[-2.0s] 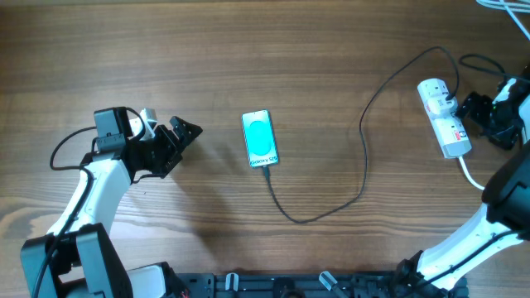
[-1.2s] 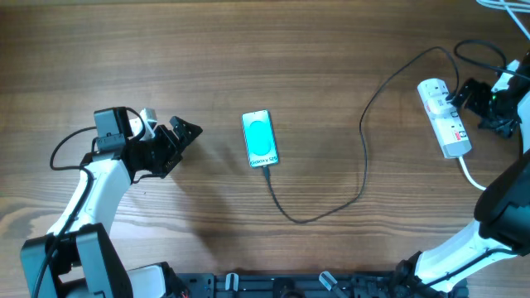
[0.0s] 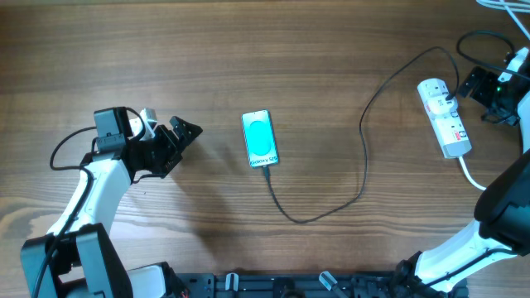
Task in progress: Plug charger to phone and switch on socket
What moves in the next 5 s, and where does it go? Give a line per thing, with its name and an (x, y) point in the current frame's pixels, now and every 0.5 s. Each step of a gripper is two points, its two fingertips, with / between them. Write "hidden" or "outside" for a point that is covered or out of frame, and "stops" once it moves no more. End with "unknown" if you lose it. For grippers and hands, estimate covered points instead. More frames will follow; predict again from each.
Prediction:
robot's left gripper: (182, 155)/(200, 131) (182, 155)/(201, 131) (182, 155)/(200, 131) (182, 155)/(200, 131) (182, 155)/(201, 131) (182, 155)/(200, 131) (179, 144)/(202, 123) (190, 120)/(221, 116) (196, 154)/(225, 152) (194, 160)/(224, 159) (192, 172)/(222, 173)

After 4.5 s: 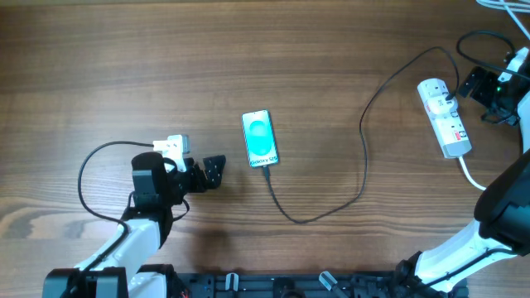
robot's left gripper: (194, 160)/(224, 159) (192, 172)/(222, 173) (186, 185)/(218, 184) (178, 165)/(214, 170) (169, 157)/(208, 165) (164, 157)/(203, 162) stops
robot's right gripper: (462, 87)/(497, 107) (462, 86)/(497, 107) (462, 87)/(497, 107) (462, 86)/(497, 106) (462, 86)/(497, 106) (462, 86)/(497, 106) (462, 86)/(497, 106) (462, 86)/(497, 106) (462, 86)/(497, 106) (470, 79)/(506, 99) (493, 59)/outside

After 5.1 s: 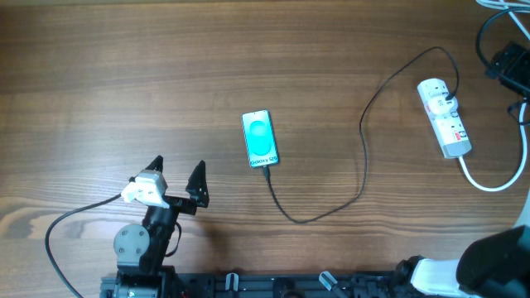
robot's right gripper: (498, 56)/outside (419, 38)/(465, 45) (401, 35)/(452, 37) (408, 34)/(461, 35) (406, 48)/(459, 49) (405, 50)/(458, 51) (389, 93)/(435, 95) (381, 132)/(425, 134) (383, 136)/(428, 138) (389, 124)/(437, 121) (368, 139)/(412, 128)

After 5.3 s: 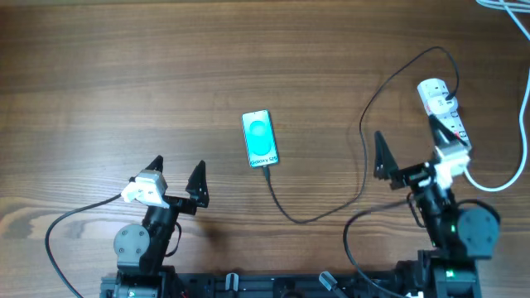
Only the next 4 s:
robot's right gripper: (379, 132)/(429, 116) (379, 148)/(432, 132) (365, 161)/(408, 148) (367, 159)/(412, 148) stops

